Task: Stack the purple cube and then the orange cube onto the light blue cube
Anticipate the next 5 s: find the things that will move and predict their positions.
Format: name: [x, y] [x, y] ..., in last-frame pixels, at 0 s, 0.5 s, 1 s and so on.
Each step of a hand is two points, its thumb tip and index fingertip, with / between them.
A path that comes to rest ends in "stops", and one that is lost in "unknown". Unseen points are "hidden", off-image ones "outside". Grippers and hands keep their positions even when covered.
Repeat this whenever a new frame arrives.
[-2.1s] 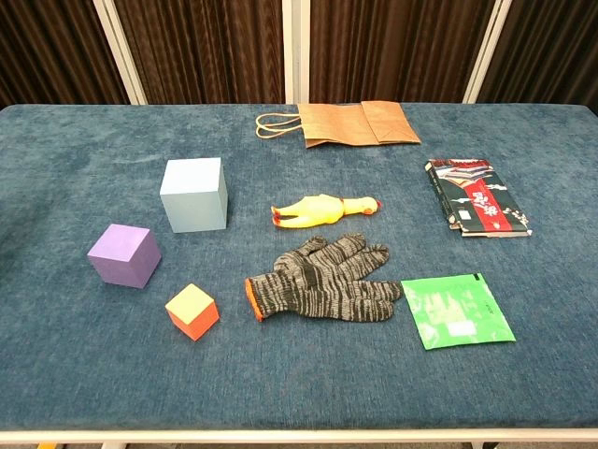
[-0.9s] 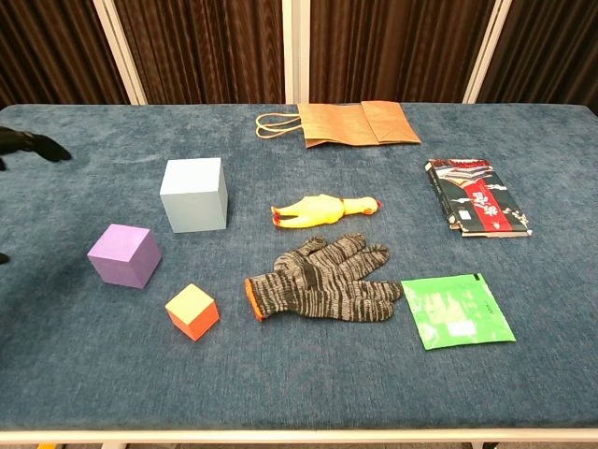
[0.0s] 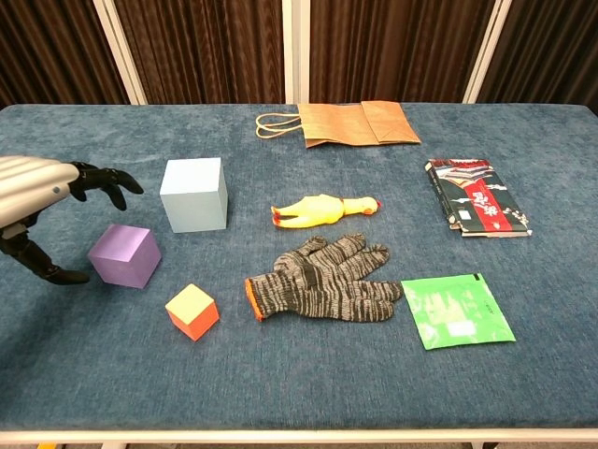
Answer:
purple cube: [125, 255] [125, 255] [125, 255] [113, 245] [75, 188] [111, 138] [166, 142] [176, 148] [177, 149] [180, 153] [188, 158]
five-fingered robot hand: [88, 278]/[141, 192] [103, 285]/[151, 205] [112, 274]/[155, 205] [103, 261]/[141, 197] [66, 200]/[100, 138] [105, 148]/[136, 90] [162, 150]/[188, 96] [174, 155]/[194, 103] [175, 156]/[194, 105] [179, 160]/[197, 110] [187, 165]/[206, 115]

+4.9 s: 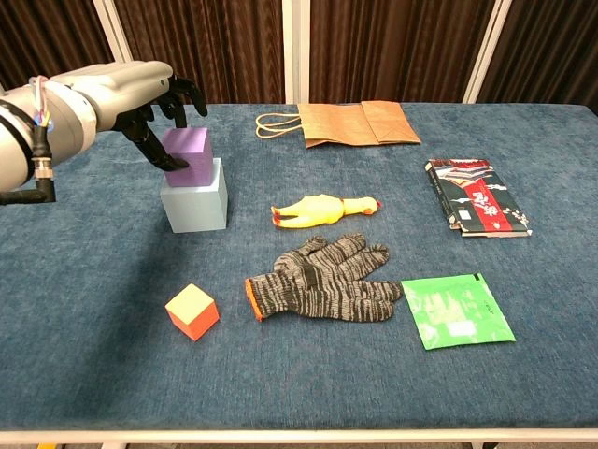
five-fingered robot hand: [187, 165]/[206, 114] [188, 167]/[206, 116] [135, 144]/[153, 61] [46, 167]/[76, 97] [21, 258]/[75, 199] [86, 303]/[140, 241] [134, 313]/[190, 256] [168, 333]/[228, 279] [188, 337]/[243, 284] [188, 336]/[244, 288] [185, 333]/[241, 289]

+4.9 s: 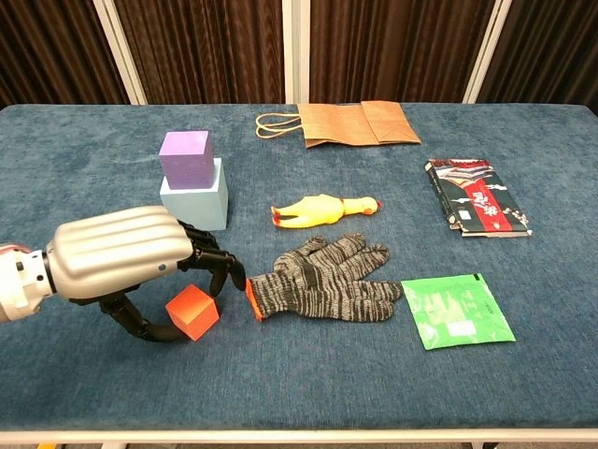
orange cube: [192, 311] [187, 309] [138, 266] [64, 172] [92, 119] [151, 111] [179, 122] [185, 129] [182, 130] stops
five-fingered robot hand: [187, 335]/[242, 289] [179, 326]/[235, 288] [133, 283]/[183, 240] [68, 184]/[104, 138] [98, 129]/[127, 87] [158, 120]/[187, 80] [186, 131]/[215, 92] [192, 140]/[222, 101] [188, 142]/[220, 103] [158, 135]/[202, 68] outside

